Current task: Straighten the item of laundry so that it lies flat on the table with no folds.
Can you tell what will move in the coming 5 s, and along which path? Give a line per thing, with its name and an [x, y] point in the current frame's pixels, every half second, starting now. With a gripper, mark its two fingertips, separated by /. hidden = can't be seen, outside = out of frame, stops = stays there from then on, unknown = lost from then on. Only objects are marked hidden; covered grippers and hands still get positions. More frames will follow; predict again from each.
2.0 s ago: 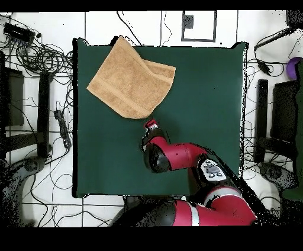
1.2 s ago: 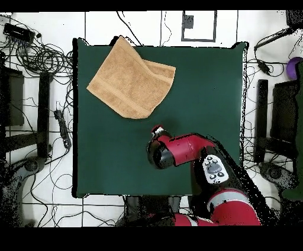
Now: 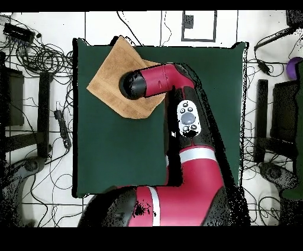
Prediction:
gripper: [147, 79]/[152, 87] [139, 87]/[143, 95] [140, 98]/[144, 106] [136, 117]/[140, 124] [139, 122]/[139, 122] [140, 121]/[145, 128] [146, 120]/[151, 127] [155, 121]/[159, 129] [154, 116]/[158, 125] [150, 104]/[154, 113] [141, 98]/[145, 107]

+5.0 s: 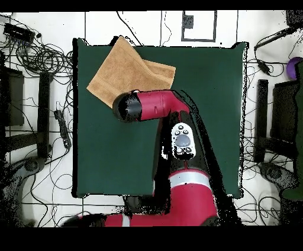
tan towel: [131, 80] [131, 80] [131, 80] [131, 80] [131, 80] [131, 80] [131, 80] [131, 80] [131, 81] [132, 82] [135, 85]
gripper: [143, 98]/[147, 107] [137, 100]/[141, 108] [139, 103]/[140, 106] [142, 106]/[142, 106] [155, 109]/[157, 117] [155, 112]/[158, 121] [140, 114]/[143, 123] [135, 107]/[138, 116] [137, 107]/[140, 115] [141, 113]/[141, 114] [144, 113]/[144, 113]

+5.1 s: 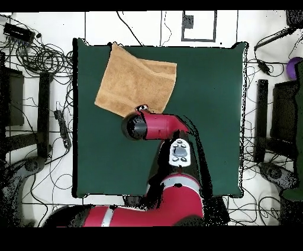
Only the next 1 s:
tan towel: [136, 86] [151, 99] [159, 106]
gripper: [154, 115]/[154, 115] [177, 125]/[177, 125] [181, 132]/[181, 136]

